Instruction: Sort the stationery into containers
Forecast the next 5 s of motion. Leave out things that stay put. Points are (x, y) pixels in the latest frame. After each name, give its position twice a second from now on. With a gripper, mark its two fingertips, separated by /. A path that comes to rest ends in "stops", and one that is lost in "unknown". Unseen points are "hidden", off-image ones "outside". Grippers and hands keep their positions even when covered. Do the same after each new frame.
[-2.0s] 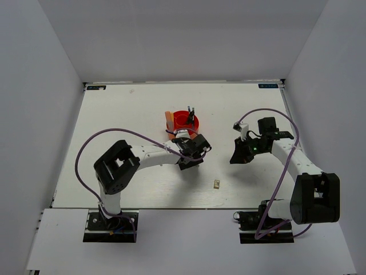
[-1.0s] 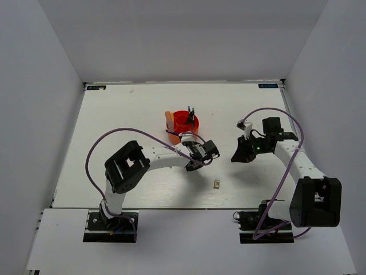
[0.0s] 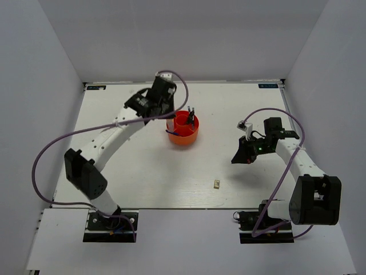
robot's left gripper: (170, 114)/(174, 114) (179, 109)/(182, 109) (177, 102)/(180, 103) (178, 105)/(180, 107) (180, 111)/(183, 112) (177, 110)/(182, 114) (176, 109)/(183, 113) (139, 104)/(155, 102) (120, 166)/(137, 163) (122, 169)/(138, 167) (121, 170)/(137, 168)
robot's right gripper: (232, 161)/(232, 161) (231, 163)/(231, 163) (232, 164)/(232, 164) (234, 162)/(234, 162) (235, 163)/(235, 163) (235, 162)/(235, 162) (234, 163)/(236, 161) (228, 166)/(228, 166) (231, 192)/(226, 180) (223, 186)/(216, 179) (222, 186)/(215, 181)

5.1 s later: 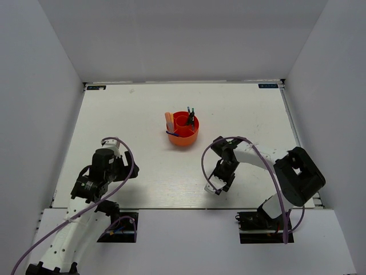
robot's right gripper: (222, 186)/(215, 182) (220, 187)/(216, 185) (217, 187)/(215, 184) (195, 126)/(194, 123) (185, 106)/(183, 103) (183, 107)/(181, 105) (183, 108)/(181, 106) (183, 113)/(181, 111) stops

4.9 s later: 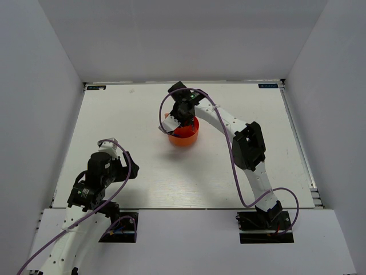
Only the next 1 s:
robot's right gripper: (183, 114)/(179, 111) (182, 114)/(177, 111) (176, 106)/(171, 95)

